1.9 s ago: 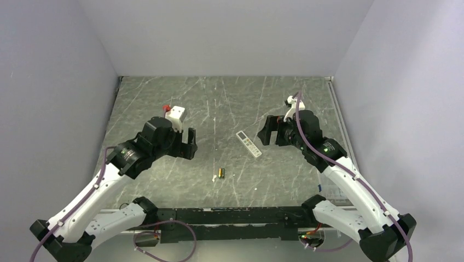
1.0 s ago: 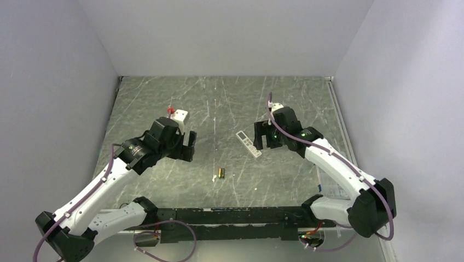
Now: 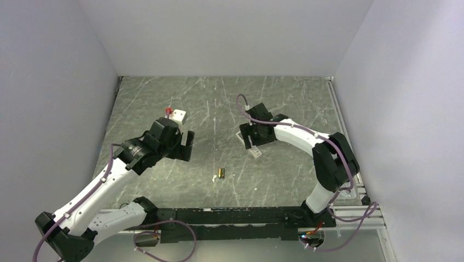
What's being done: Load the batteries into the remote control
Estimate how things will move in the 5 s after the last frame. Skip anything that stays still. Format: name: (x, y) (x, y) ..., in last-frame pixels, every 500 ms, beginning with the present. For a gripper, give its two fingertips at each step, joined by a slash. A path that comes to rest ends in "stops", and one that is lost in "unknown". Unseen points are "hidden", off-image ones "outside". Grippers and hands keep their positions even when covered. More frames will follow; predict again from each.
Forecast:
white remote control: (249, 144) (249, 144) (249, 144) (247, 145) (246, 145) (241, 148) (233, 154) (230, 166) (231, 180) (226, 186) (222, 187)
robot's left gripper: (168, 145)/(190, 150) (167, 145)/(189, 150) (167, 146)/(189, 151) (168, 146)/(189, 151) (167, 146)/(189, 151) (171, 146)/(192, 152) (183, 147)/(202, 155) (198, 154)/(212, 164) (211, 169)/(219, 175) (214, 172)/(217, 178) (212, 179)/(213, 184)
robot's right gripper: (247, 147)/(261, 143) (246, 150)/(259, 146) (246, 152)/(258, 148) (248, 153)/(255, 151) (246, 154)/(252, 151) (243, 155)/(250, 153) (236, 165)/(241, 162) (236, 177)/(239, 174) (238, 190)/(239, 187) (233, 197)/(232, 194) (230, 197)/(229, 194)

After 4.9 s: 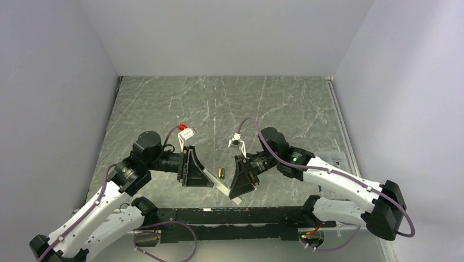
white remote control: (222, 186) (221, 191) (222, 186) (222, 180) (221, 176) (220, 174) (220, 174) (221, 174) (223, 177) (224, 179) (225, 181)
white battery cover: hidden hidden hidden hidden hidden hidden (231, 177) (232, 178) (233, 181) (236, 183) (237, 185)
robot's left gripper: (212, 178)/(213, 184) (213, 180)/(214, 182) (212, 178)/(213, 180) (212, 173)/(214, 172) (213, 174)/(215, 170) (214, 173)/(215, 169) (214, 173)/(216, 168) (215, 173)/(216, 168) (214, 174)/(218, 169) (213, 174)/(215, 177) (213, 178)/(215, 181)
robot's right gripper: (230, 197)/(229, 193) (228, 199)/(228, 196) (228, 196)/(229, 189) (240, 189)/(245, 175) (237, 181)/(241, 165) (231, 186)/(234, 169) (230, 182)/(230, 177) (231, 181)/(232, 177) (233, 184)/(234, 180) (231, 189)/(231, 186) (230, 186)/(230, 184)

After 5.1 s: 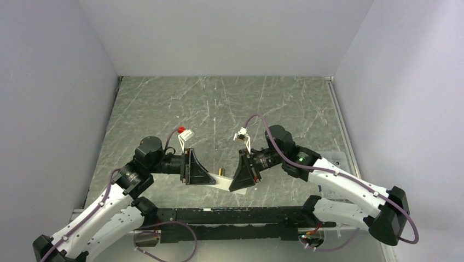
white remote control: (225, 183) (224, 183) (223, 183) (223, 183) (221, 180) (217, 175) (216, 173) stops
white battery cover: (237, 187) (236, 187) (235, 187) (235, 187) (232, 182) (229, 176) (228, 172) stops
robot's left gripper: (213, 178)/(215, 181) (214, 178)/(215, 181) (214, 178)/(215, 180) (214, 179)/(214, 180) (212, 177)/(213, 178) (209, 173)/(210, 173) (208, 173)/(209, 173) (209, 173)/(209, 172) stops
robot's right gripper: (230, 189)/(230, 187) (228, 188)/(228, 187) (228, 188)/(228, 187) (227, 188)/(227, 186) (227, 184)/(227, 182) (231, 184)/(233, 179) (237, 176)/(243, 173) (238, 170)/(242, 169) (234, 169)/(238, 168) (233, 168)/(237, 167) (233, 167)/(235, 167)

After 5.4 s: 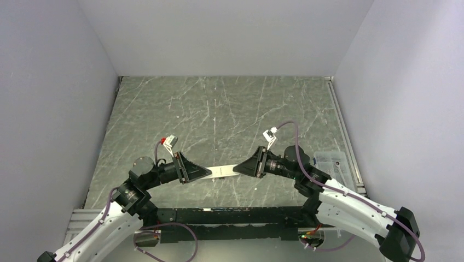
white battery cover: (230, 170) (232, 171) (233, 171) (234, 171) (236, 170) (238, 169) (244, 161) (250, 153) (254, 151) (258, 148) (258, 147)
robot's right gripper: (234, 168)/(236, 168) (235, 170)/(237, 170) (238, 171)/(239, 171) (239, 171)/(240, 171) (240, 171)/(240, 171) (243, 169)/(243, 169) (248, 160)/(249, 160) (251, 154)/(251, 154) (255, 151)/(255, 151) (258, 147)/(259, 148) (261, 147)/(261, 147)

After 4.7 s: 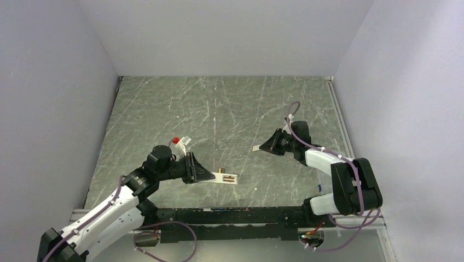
white remote control: (218, 178) (218, 178) (216, 178) (215, 179) (213, 185) (214, 188) (217, 189) (215, 193) (217, 192) stops
robot's left gripper: (212, 177)/(214, 176) (213, 177)/(215, 176) (211, 177)/(213, 177) (210, 179)/(211, 178) (209, 184)/(211, 183) (211, 187)/(213, 186) (212, 188)/(215, 187) (203, 195)/(212, 191) (202, 193)/(213, 188) (201, 188)/(212, 184) (194, 186)/(206, 183)
robot's right gripper: (260, 147)/(260, 147) (261, 147)/(261, 147) (260, 148)/(264, 150) (264, 148)/(270, 151) (265, 149)/(270, 151) (258, 155)/(263, 156) (248, 166)/(255, 166) (246, 169)/(254, 168) (242, 171)/(250, 169) (240, 174)/(249, 171) (233, 173)/(242, 170)

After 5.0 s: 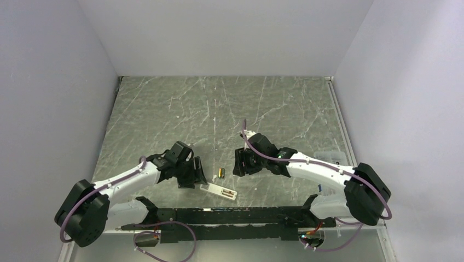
robot's left gripper: (194, 186)/(206, 183) (195, 180)/(207, 177) (195, 170)/(207, 168) (189, 166)/(202, 167) (187, 167)/(200, 168) (186, 167)/(199, 169) (186, 167)/(199, 169) (186, 167)/(199, 168) (187, 170)/(200, 171) (189, 171)/(201, 171) (190, 174)/(202, 173)
robot's right gripper: (234, 172)/(243, 170) (227, 174)/(236, 172) (223, 172)/(231, 171) (222, 173)/(229, 172) (222, 174)/(227, 173) (223, 174)/(227, 174) (224, 175)/(227, 174) (225, 175)/(227, 174) (229, 175)/(230, 175) (234, 174)/(235, 174) (239, 181)/(239, 181)

